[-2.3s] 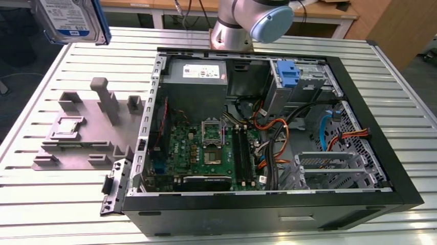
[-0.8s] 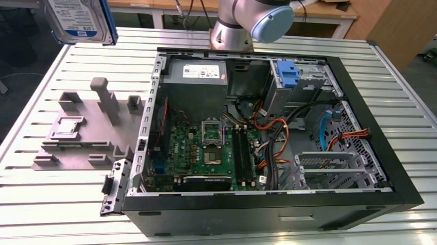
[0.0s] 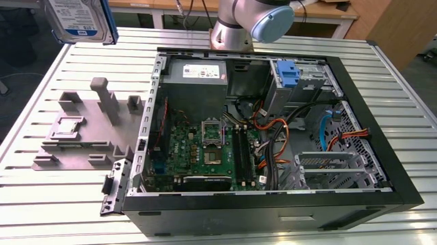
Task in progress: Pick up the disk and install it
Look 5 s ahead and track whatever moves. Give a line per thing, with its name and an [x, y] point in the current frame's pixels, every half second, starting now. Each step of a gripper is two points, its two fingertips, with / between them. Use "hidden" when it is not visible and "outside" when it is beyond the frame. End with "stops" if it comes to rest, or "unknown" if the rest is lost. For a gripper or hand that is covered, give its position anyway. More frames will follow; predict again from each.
hard disk in blue caddy: [76, 5] [76, 5] [75, 6] [73, 8] [77, 9] [82, 10] [86, 11] [87, 12] [85, 15] [84, 18] [92, 19]

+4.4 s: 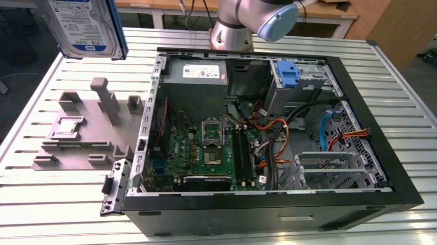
hard disk in blue caddy: [83, 18] [90, 19] [100, 19] [112, 20] [117, 21] [122, 22] [127, 24] [131, 25] [131, 29] [138, 30] [149, 30]
black robot gripper: outside outside outside [78, 2]/[83, 0] [84, 4]/[88, 1] [90, 5]/[94, 3] [96, 7]/[100, 4] [100, 9]/[104, 6] [101, 13]/[105, 9] [109, 14]/[112, 10] [121, 15]/[124, 11]

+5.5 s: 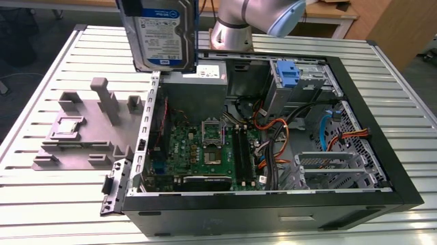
hard disk in blue caddy: [160, 31] [165, 32] [169, 33] [173, 35] [181, 35] [191, 36] [197, 36] [201, 37] [203, 37] [207, 37] [212, 38]
black robot gripper: [134, 16]/[137, 12] [139, 17]/[141, 13] [143, 19]/[145, 15] [147, 20]/[149, 16] [156, 21]/[158, 17] [167, 22]/[169, 18] [174, 22]/[176, 18] [177, 23]/[178, 19] [179, 23]/[180, 19] [184, 24]/[184, 20] [189, 24]/[189, 20]

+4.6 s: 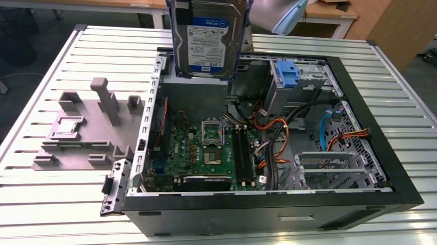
hard disk in blue caddy: [208, 37] [213, 38] [218, 38] stops
black robot gripper: [184, 24]/[185, 20] [190, 24]/[190, 20] [195, 25]/[196, 21] [196, 25]/[197, 21] stops

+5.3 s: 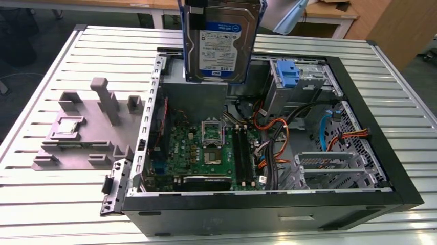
hard disk in blue caddy: [220, 42] [222, 42] [226, 43] [229, 44] [229, 47] [232, 50] [235, 52] [239, 54] [243, 56] [246, 56] [247, 56]
black robot gripper: [197, 29]/[198, 25] [200, 30]/[200, 26] [204, 30]/[204, 26] [207, 31]/[207, 27] [207, 35]/[207, 31] [210, 38]/[210, 34] [213, 41]/[213, 37] [217, 44]/[217, 40] [222, 45]/[222, 41] [225, 46]/[225, 42] [226, 46]/[226, 42]

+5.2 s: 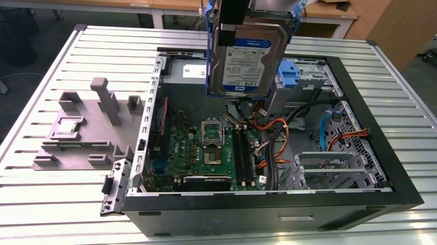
hard disk in blue caddy: [247, 56] [248, 56] [249, 56] [249, 56] [249, 56] [250, 57] [250, 58] [250, 62] [256, 64] [262, 66] [263, 70]
black robot gripper: [226, 46]/[226, 42] [227, 46]/[227, 42] [228, 46]/[228, 42] [228, 46]/[228, 42] [228, 46]/[228, 42] [229, 47]/[229, 42] [229, 48]/[229, 44] [229, 52]/[229, 47] [236, 54]/[235, 49] [241, 56]/[240, 51] [242, 60]/[241, 56]

